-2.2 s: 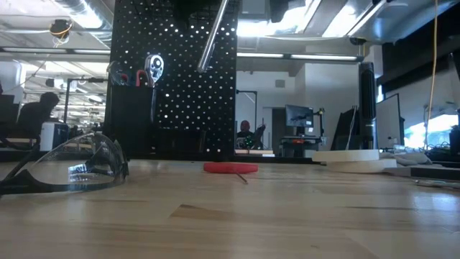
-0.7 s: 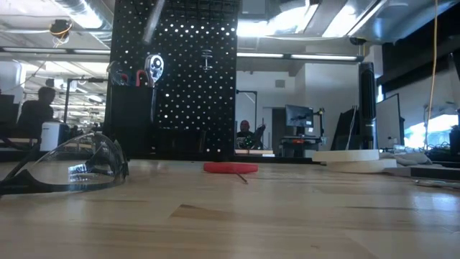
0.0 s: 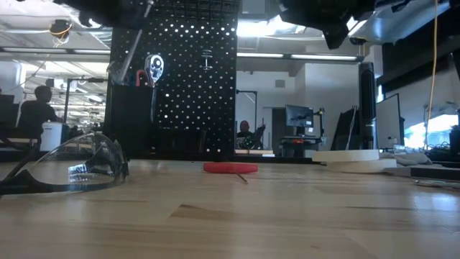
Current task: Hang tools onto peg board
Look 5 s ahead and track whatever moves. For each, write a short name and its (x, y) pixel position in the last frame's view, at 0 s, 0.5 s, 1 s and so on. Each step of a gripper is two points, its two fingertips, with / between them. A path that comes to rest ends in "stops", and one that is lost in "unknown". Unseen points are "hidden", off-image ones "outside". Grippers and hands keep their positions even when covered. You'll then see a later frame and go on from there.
silver wrench: (137, 40) (149, 43) (148, 63) (145, 77) (143, 94) (142, 99) stops
robot's left gripper: (151, 31)/(151, 31) (166, 23)/(166, 23) (163, 56)/(163, 56) (158, 70)/(158, 70) (157, 68)/(160, 68) (155, 44)/(161, 41) (149, 28)/(150, 18) (146, 61)/(145, 48) (161, 58)/(159, 42) (157, 75)/(155, 61) (157, 74)/(156, 59)
robot's right gripper: (284, 3)/(282, 16) (284, 3)/(282, 16) (284, 3)/(282, 17) (284, 3)/(282, 16) (285, 2)/(282, 16) (285, 2)/(282, 16) (285, 3)/(283, 17) (288, 1)/(284, 16) outside/(334, 25) outside outside

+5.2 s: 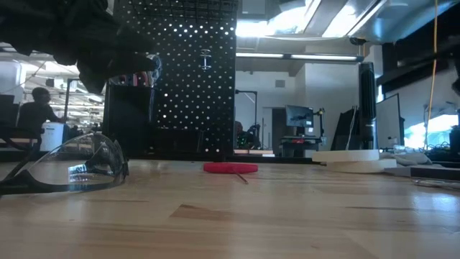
black C-clamp: hidden hidden hidden (456, 135) (408, 87) (354, 68) (308, 65) (289, 58) (282, 53) hidden hidden
gray torpedo level: (438, 173) (432, 174) (426, 174) (420, 174) stops
robot's left gripper: (158, 74)/(156, 59) (157, 76)/(156, 62) (157, 78)/(155, 64) (157, 78)/(156, 64) (169, 60)/(168, 46) (223, 20)/(225, 5) (257, 31)/(258, 13) (260, 47)/(261, 33) (256, 53)/(256, 49) outside outside
robot's right gripper: outside outside outside outside (454, 69)/(451, 71) (361, 62)/(357, 64) (312, 59)/(309, 62) (297, 47)/(295, 50) (292, 47)/(289, 52) outside/(321, 5) (330, 18)/(322, 36)

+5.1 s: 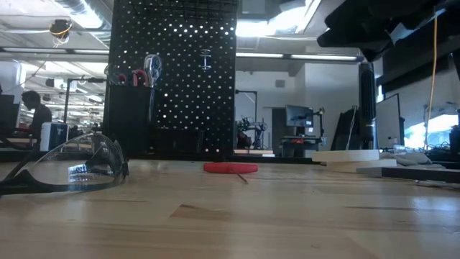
black C-clamp: hidden hidden hidden hidden hidden (203, 1) (196, 2) (189, 3) stops
robot's left gripper: outside outside outside outside outside outside outside outside outside outside (173, 50)/(166, 25)
robot's right gripper: (327, 24)/(320, 42) (319, 37)/(315, 53) (319, 30)/(314, 47) (320, 32)/(314, 49) (318, 31)/(313, 48) (318, 32)/(313, 49) (318, 31)/(313, 49) (319, 30)/(313, 48) (336, 14)/(323, 39) outside/(313, 23) (381, 90)/(366, 106)

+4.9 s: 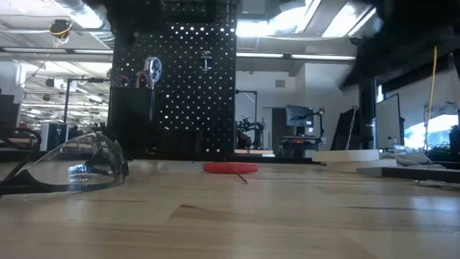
gray torpedo level: (420, 174) (420, 174) (418, 174) (417, 175) (402, 142) (361, 96) (340, 98) (330, 102) (317, 97) (308, 73) (300, 45)
robot's left gripper: (172, 37)/(164, 11) (185, 60)/(181, 38) (186, 60)/(182, 39) (190, 56)/(188, 34) (195, 67)/(199, 48) (239, 84)/(249, 58) (250, 76)/(258, 45) (249, 97)/(258, 69) (249, 99)/(260, 73) (251, 94)/(258, 77) (256, 72)/(257, 67)
robot's right gripper: (347, 65)/(337, 84) outside outside outside outside (385, 110)/(370, 105) (372, 127)/(359, 119) (357, 124)/(347, 117) (348, 118)/(338, 112) (330, 112)/(324, 108) (338, 101)/(326, 101)

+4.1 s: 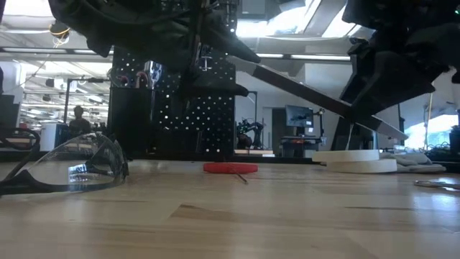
gray torpedo level: (315, 96) (306, 68) (298, 39) (291, 16) hidden hidden hidden hidden hidden hidden hidden
robot's left gripper: (249, 100)/(260, 73) (253, 90)/(257, 80) (254, 57)/(255, 52) outside outside outside outside (147, 5)/outside (106, 3)/outside outside outside
robot's right gripper: (345, 117)/(336, 111) (329, 111)/(323, 107) (347, 86)/(334, 90) (353, 21)/(335, 57) outside/(309, 16) outside outside outside outside outside outside

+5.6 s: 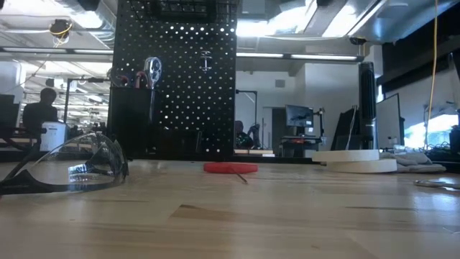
robot's left gripper: outside outside outside outside outside outside outside (137, 6)/outside (150, 20)/(147, 1) (152, 23)/(150, 3) (152, 24)/(150, 4)
robot's right gripper: outside outside outside outside outside outside outside outside/(380, 15) outside outside outside

